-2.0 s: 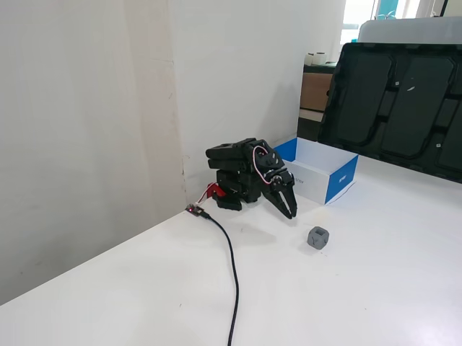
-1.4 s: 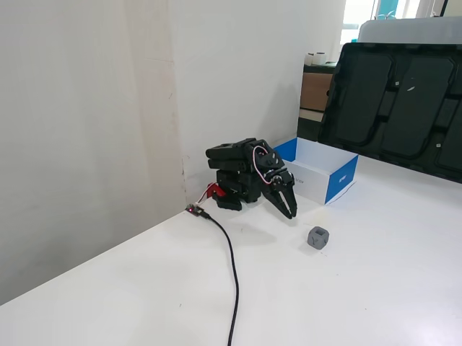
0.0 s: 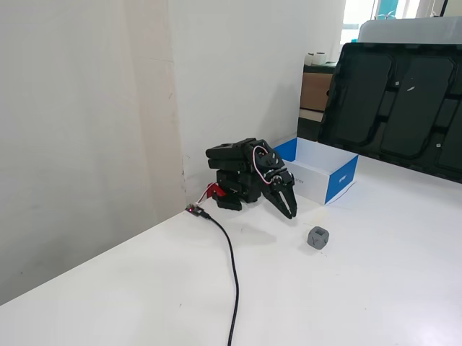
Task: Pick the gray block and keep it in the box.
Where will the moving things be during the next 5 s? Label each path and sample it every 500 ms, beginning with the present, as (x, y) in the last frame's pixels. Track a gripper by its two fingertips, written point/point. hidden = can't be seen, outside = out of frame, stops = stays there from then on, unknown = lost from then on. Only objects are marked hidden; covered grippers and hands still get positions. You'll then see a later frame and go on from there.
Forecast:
gripper: (293, 219)/(293, 219) (294, 218)/(294, 218) (292, 217)/(292, 217) (295, 215)/(295, 215) (296, 213)/(301, 213) (300, 215)/(312, 215) (303, 223)/(320, 228) (308, 226)/(327, 233) (311, 229)/(330, 236) (314, 234)/(332, 242) (317, 238)/(328, 242)

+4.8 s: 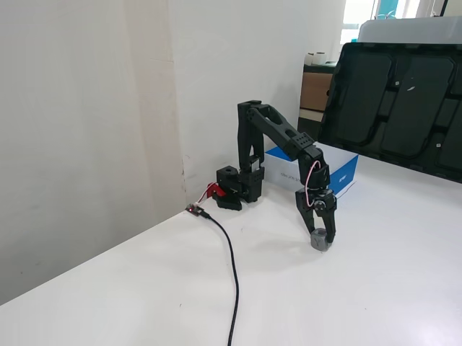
gray block: (320, 239) (321, 236) (327, 189) (329, 149) (314, 138) (308, 163) (296, 164) stops
gripper: (317, 238)/(327, 242) (319, 233)/(330, 237) (335, 190)/(347, 188) (320, 151)/(329, 146) (308, 144)/(316, 138) (305, 145)/(318, 135) (306, 152)/(307, 152) (313, 177)/(313, 177) (298, 203)/(298, 203) (296, 209)/(296, 209) (294, 217)/(294, 217)

